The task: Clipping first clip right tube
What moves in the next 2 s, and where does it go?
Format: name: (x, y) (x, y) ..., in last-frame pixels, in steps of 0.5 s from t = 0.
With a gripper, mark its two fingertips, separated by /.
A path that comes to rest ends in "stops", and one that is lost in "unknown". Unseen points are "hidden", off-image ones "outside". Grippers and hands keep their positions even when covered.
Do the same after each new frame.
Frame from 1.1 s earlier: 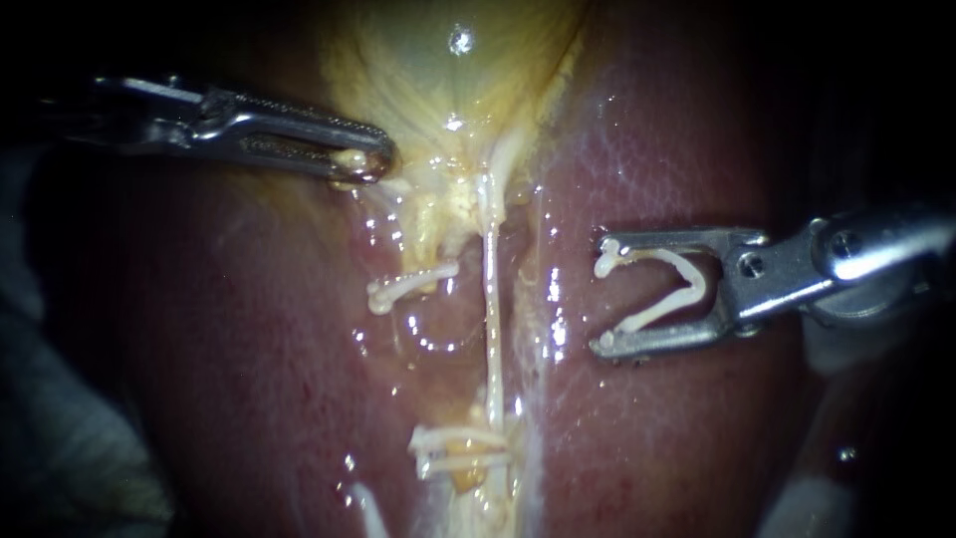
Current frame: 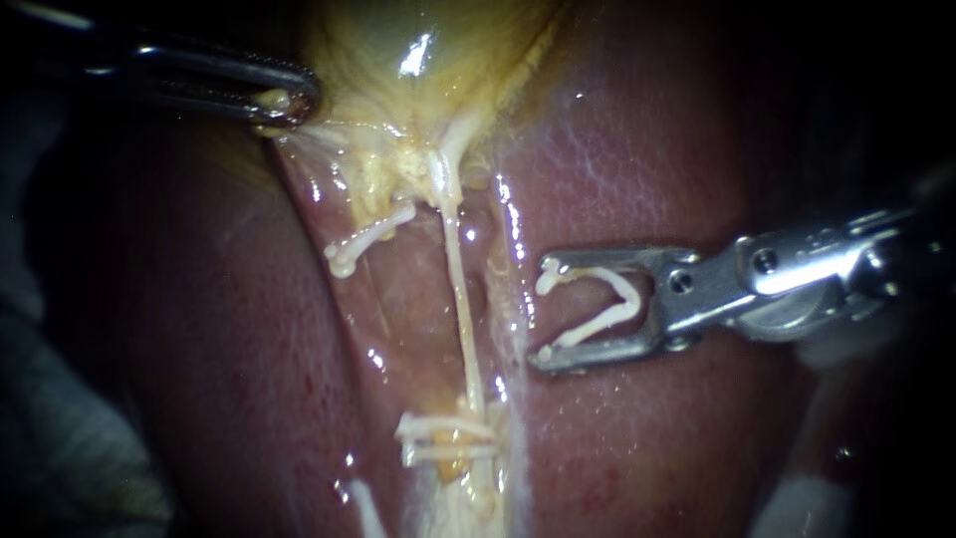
white surgical clip: (592, 305) (518, 329) (474, 369) (471, 374) (469, 380)
right gripper: (541, 260)/(530, 362) (473, 291)/(462, 384) (427, 336)/(420, 427) (420, 359)/(415, 414) (412, 381)/(409, 400)

